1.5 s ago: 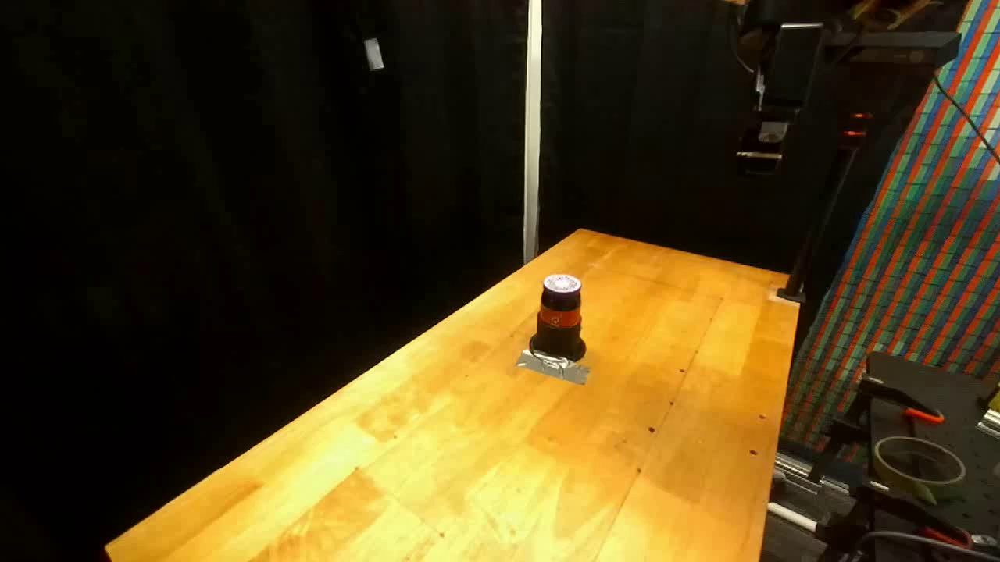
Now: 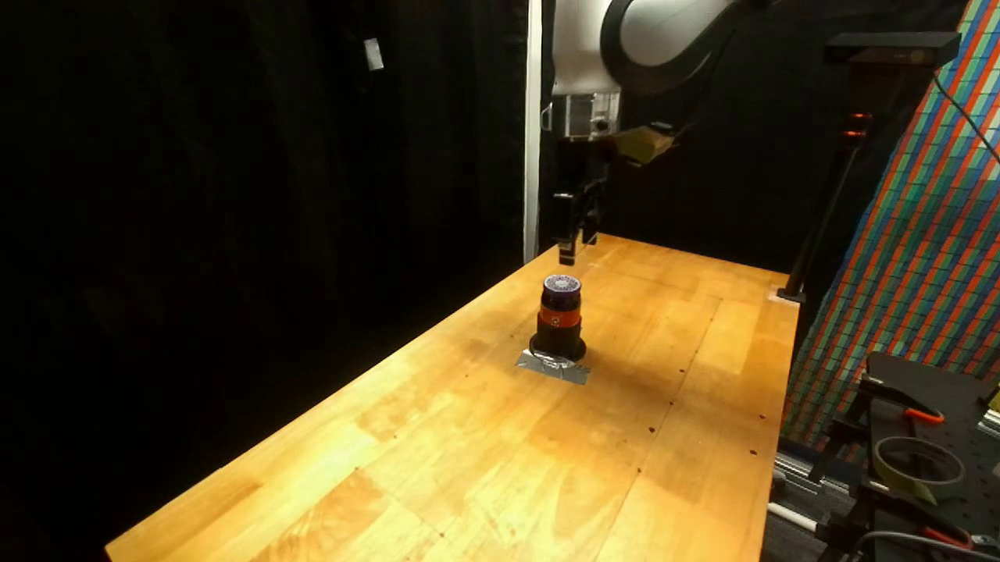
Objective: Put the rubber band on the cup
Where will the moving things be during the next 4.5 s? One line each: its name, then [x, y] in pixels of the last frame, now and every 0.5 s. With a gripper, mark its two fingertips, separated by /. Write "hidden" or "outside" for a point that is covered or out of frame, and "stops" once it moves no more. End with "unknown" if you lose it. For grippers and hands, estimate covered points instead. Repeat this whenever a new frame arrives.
white rubber band: [573, 239] [567, 256] [560, 273] [556, 289] [560, 296] stops
gripper: [588, 243]/[568, 262] [558, 271]/[535, 290] [561, 280]/[539, 299] [576, 285]/[553, 303] [595, 293]/[575, 306] [594, 309]/[578, 319] [602, 316]/[598, 319] [595, 315]/[595, 315] [590, 311]/[590, 311] [593, 299]/[593, 299]

